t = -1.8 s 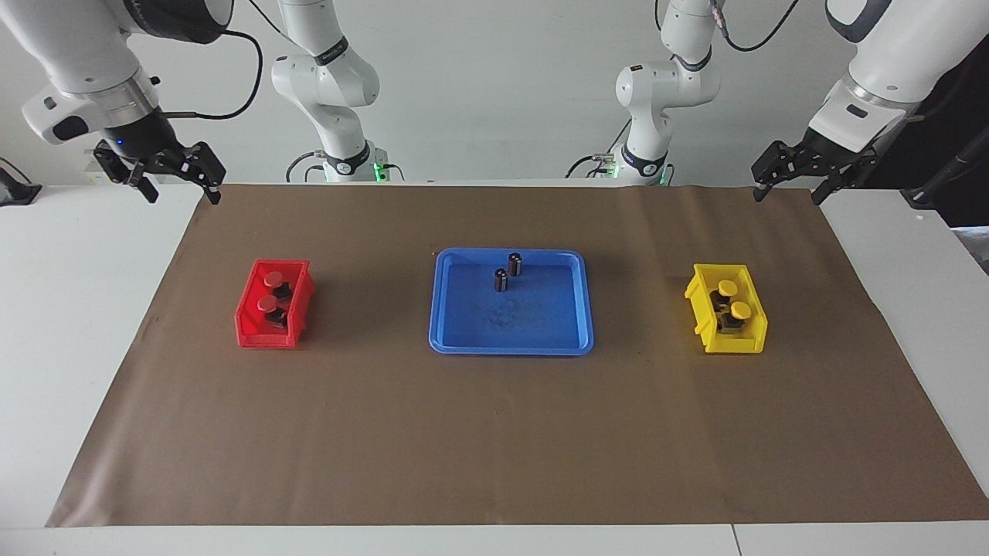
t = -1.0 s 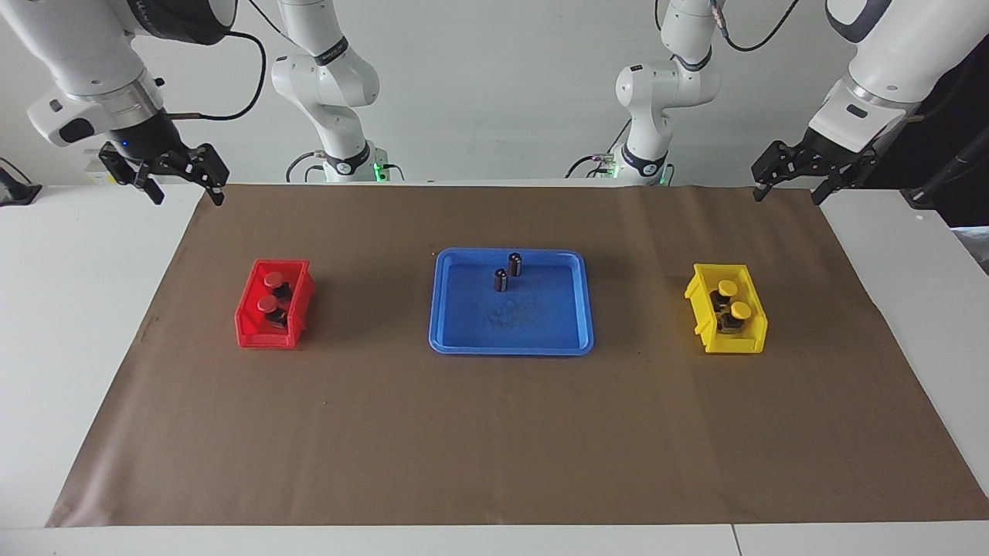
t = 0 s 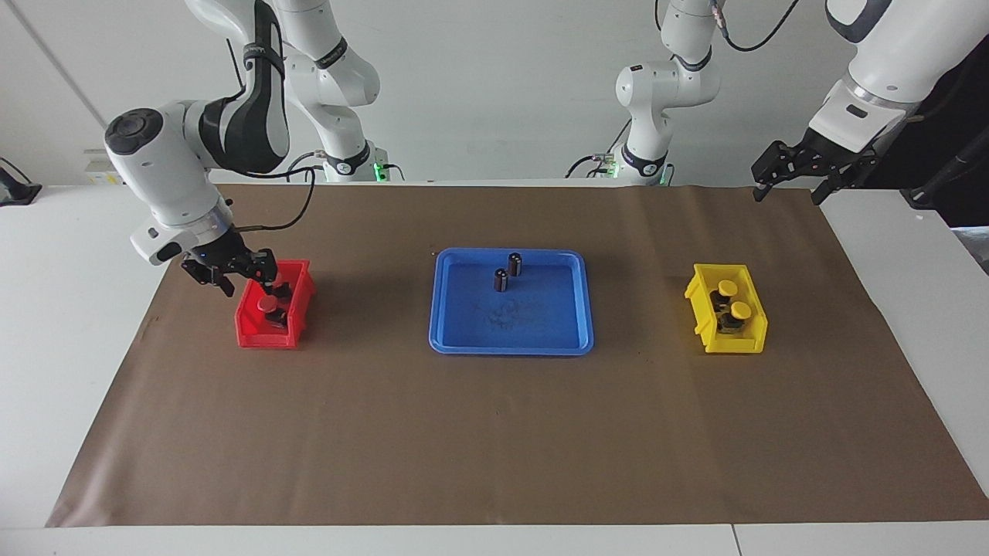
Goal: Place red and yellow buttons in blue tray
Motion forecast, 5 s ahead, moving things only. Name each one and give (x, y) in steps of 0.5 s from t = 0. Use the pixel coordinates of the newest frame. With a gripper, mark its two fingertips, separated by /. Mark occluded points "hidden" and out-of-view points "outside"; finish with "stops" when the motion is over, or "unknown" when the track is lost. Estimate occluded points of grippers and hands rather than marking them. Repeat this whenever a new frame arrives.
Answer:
red push button: (270, 309) (270, 309) (270, 309) (270, 309) (273, 306) (296, 293) (411, 310) (489, 312) (499, 313) stops
robot's left gripper: (762, 197)/(816, 199) (762, 197)/(816, 199) (762, 197)/(816, 199) (762, 197)/(817, 199) (761, 197)/(815, 199) (752, 235)/(800, 235) (733, 281)/(771, 280) (733, 308)/(763, 303) (728, 313)/(754, 306) (732, 314)/(747, 309) (746, 296)/(763, 292)
robot's right gripper: (232, 293)/(268, 292) (247, 307)/(278, 306) (254, 308)/(283, 307) (256, 305)/(285, 304) (260, 304)/(279, 304) (271, 284)/(293, 283) (401, 301)/(422, 303) (485, 304)/(504, 307) (477, 305)/(510, 311) (345, 290)/(394, 298) (246, 259)/(289, 258)

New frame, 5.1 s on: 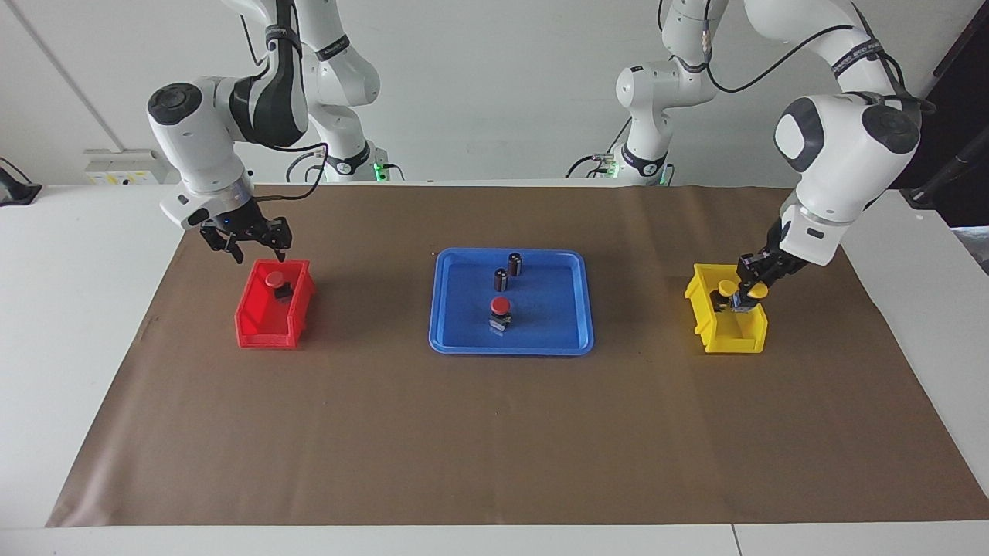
red push button: (278, 286) (278, 286) (278, 286) (278, 286) (273, 279) (282, 275) (400, 295) (451, 310) stops
yellow push button: (749, 297) (612, 297) (548, 310) (538, 310) stops
robot's left gripper: (744, 289)/(762, 285) (593, 293)/(611, 288) (540, 307)/(556, 302) (525, 312)/(552, 303) (559, 294)/(602, 286) (702, 234)/(753, 233) (750, 210)/(802, 214) (736, 259)/(778, 259) (728, 279)/(759, 276) (722, 289)/(751, 285) (719, 295)/(737, 292)
robot's right gripper: (242, 260)/(281, 259) (248, 279)/(282, 278) (259, 285)/(287, 284) (265, 284)/(291, 282) (268, 283)/(287, 282) (266, 270)/(288, 269) (416, 296)/(436, 297) (439, 308)/(458, 310) (450, 305)/(468, 307) (431, 306)/(472, 310) (299, 269)/(351, 278)

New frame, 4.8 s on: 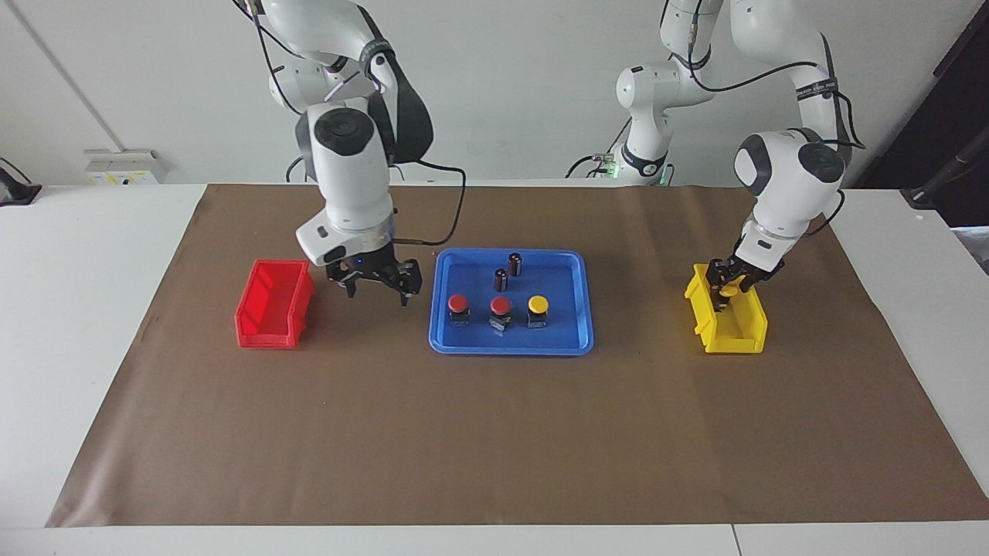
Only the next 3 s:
yellow push button: (723, 293) (720, 281) (663, 282) (593, 298) (572, 311) stops
robot's left gripper: (716, 294)/(743, 290) (733, 283)/(751, 281) (649, 280)/(667, 275) (576, 301)/(592, 295) (567, 311)/(583, 306) (559, 311)/(594, 300) (605, 276)/(649, 268)
robot's right gripper: (352, 293)/(400, 301) (232, 211)/(287, 220) (172, 195)/(228, 201) (174, 196)/(230, 202) (181, 198)/(236, 203) stops

